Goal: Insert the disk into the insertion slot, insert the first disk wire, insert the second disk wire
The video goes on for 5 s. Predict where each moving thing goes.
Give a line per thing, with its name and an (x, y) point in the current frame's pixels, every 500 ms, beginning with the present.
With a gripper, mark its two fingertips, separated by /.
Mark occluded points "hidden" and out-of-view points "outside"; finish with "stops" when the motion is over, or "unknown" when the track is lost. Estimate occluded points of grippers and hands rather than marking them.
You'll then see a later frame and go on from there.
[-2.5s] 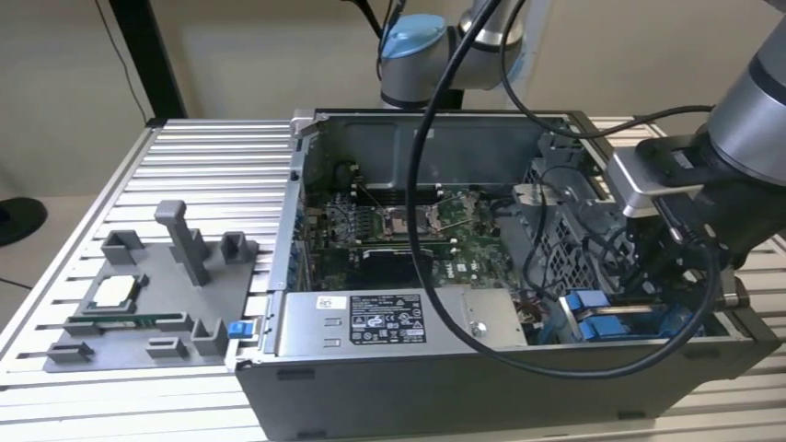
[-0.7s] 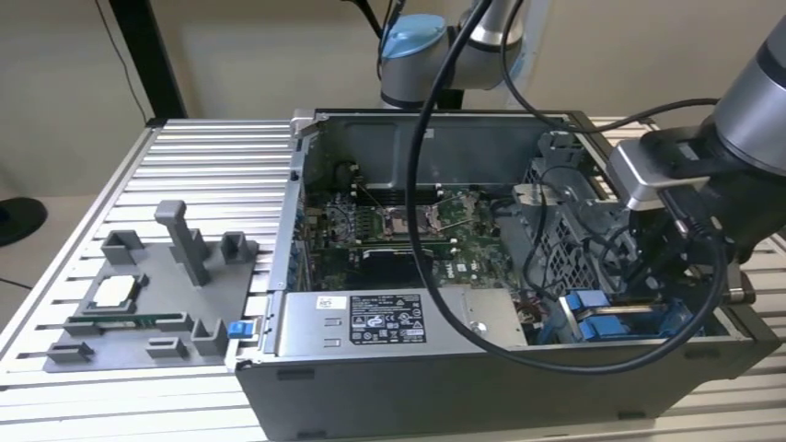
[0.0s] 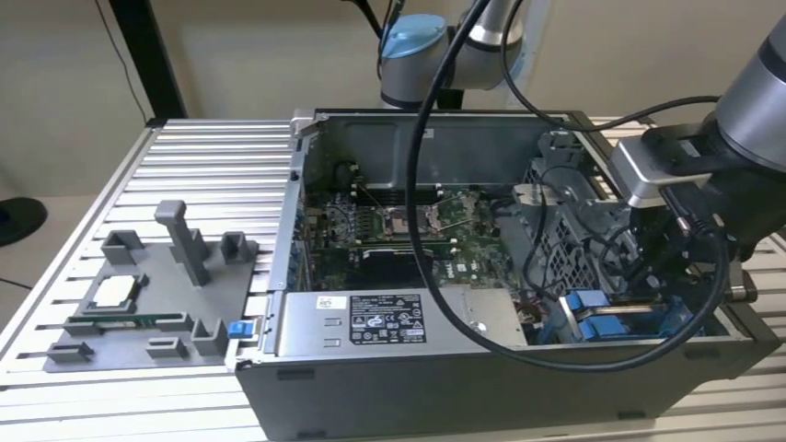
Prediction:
gripper: (638, 279)/(638, 279) (638, 279)/(638, 279) (637, 278)/(637, 278) (636, 279)/(636, 279) (635, 281)/(635, 281) (635, 282)/(635, 282) (634, 284)/(634, 284) (634, 284)/(634, 284) (632, 286)/(632, 286) (624, 270)/(642, 304) (621, 238)/(664, 317)

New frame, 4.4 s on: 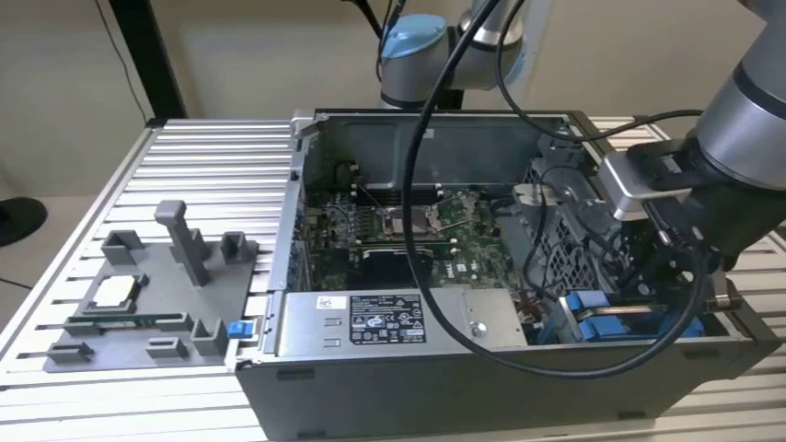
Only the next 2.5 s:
gripper: (630, 289)/(630, 289) (619, 241)/(661, 319) (629, 225)/(675, 305) (640, 208)/(690, 288) stops

